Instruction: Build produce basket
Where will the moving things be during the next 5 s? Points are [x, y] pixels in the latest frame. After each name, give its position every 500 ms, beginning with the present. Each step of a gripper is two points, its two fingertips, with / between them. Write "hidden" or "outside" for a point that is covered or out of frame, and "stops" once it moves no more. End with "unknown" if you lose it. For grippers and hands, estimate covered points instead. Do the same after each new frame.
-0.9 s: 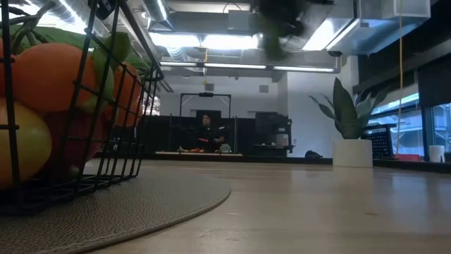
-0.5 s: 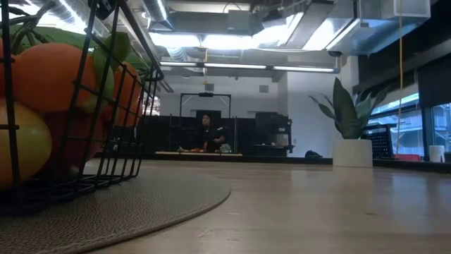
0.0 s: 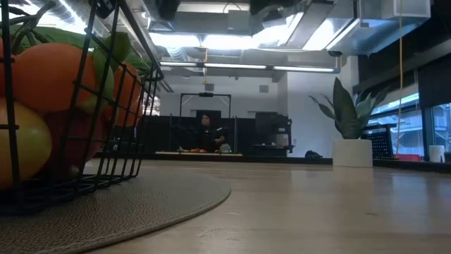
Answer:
robot's right gripper: outside outside outside outside outside outside outside outside outside outside [365, 1]/[365, 1]

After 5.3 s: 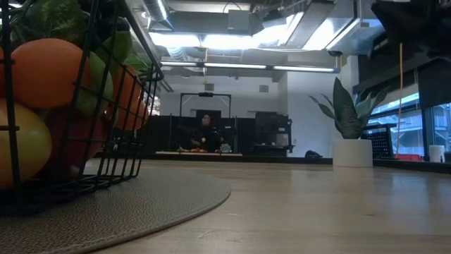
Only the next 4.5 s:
robot's left gripper: outside outside [99, 22]/[99, 21] [103, 47]/[103, 47] stops
robot's right gripper: [371, 6]/[371, 6] [363, 22]/[363, 22] [362, 36]/[362, 36] [364, 50]/[364, 50] stops

